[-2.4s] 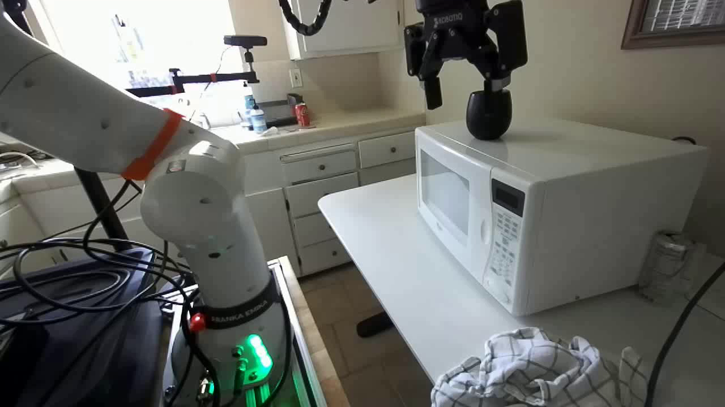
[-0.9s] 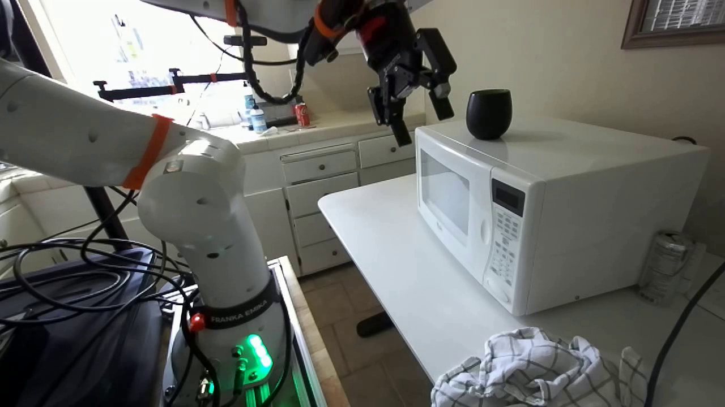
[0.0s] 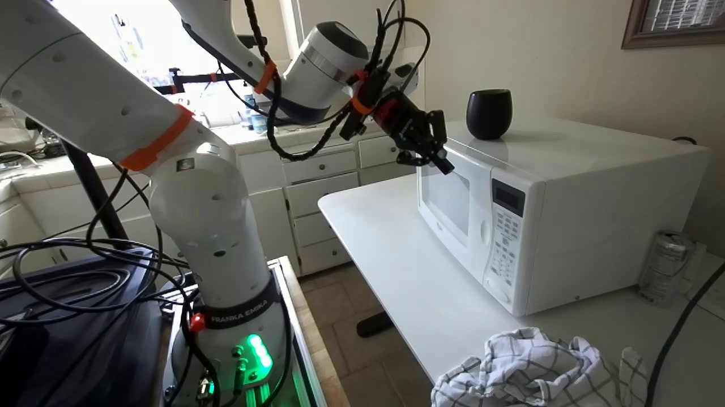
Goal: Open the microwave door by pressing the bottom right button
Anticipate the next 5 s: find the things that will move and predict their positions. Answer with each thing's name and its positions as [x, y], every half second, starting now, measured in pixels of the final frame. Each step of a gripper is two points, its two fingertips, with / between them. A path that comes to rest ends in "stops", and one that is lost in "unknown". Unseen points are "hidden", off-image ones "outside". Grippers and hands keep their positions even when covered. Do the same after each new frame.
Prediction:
gripper: [452, 170]/[452, 170] [481, 213]/[481, 213] [484, 222]/[484, 223] [472, 247]/[472, 247] [476, 282]/[476, 282] [476, 295]/[476, 295] [479, 294]/[479, 294] [478, 290]/[478, 290] [483, 281]/[482, 281] [481, 284]/[481, 285] [489, 286]/[489, 287]

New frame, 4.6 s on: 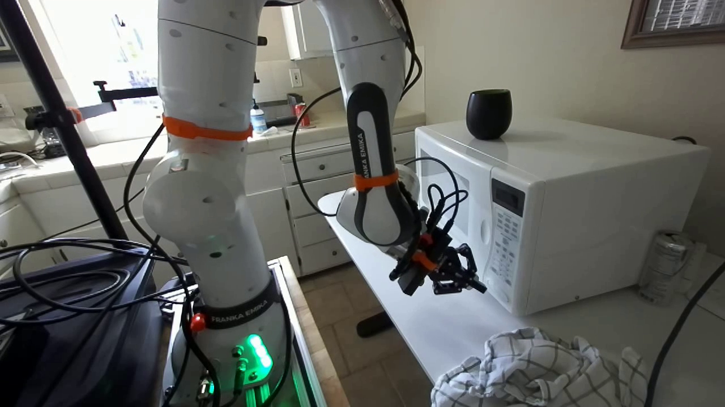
gripper: [483, 286]/[483, 287] [489, 286]/[488, 287] [489, 286]/[489, 286] [490, 286]/[490, 286] [502, 294]/[502, 295] [505, 299]/[505, 299] [492, 294]/[492, 295] [494, 296]/[493, 296] [492, 292]/[492, 293] stops

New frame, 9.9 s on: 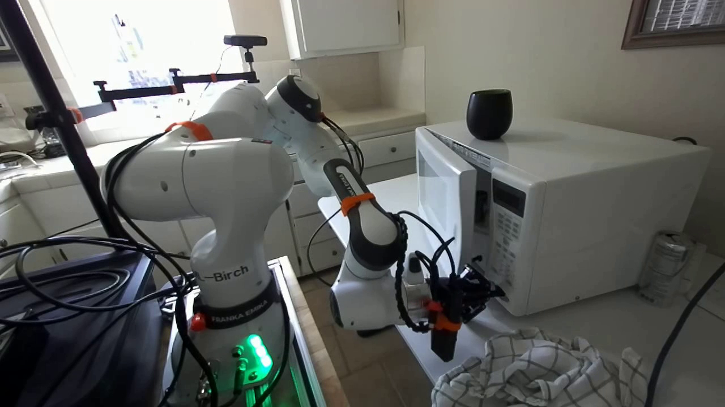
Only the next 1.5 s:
white microwave door: [443, 200] [422, 202] [415, 203] [402, 203]
gripper: [499, 291]/[499, 291] [493, 294]/[493, 294] [473, 309]/[473, 310] [470, 318]/[470, 318]

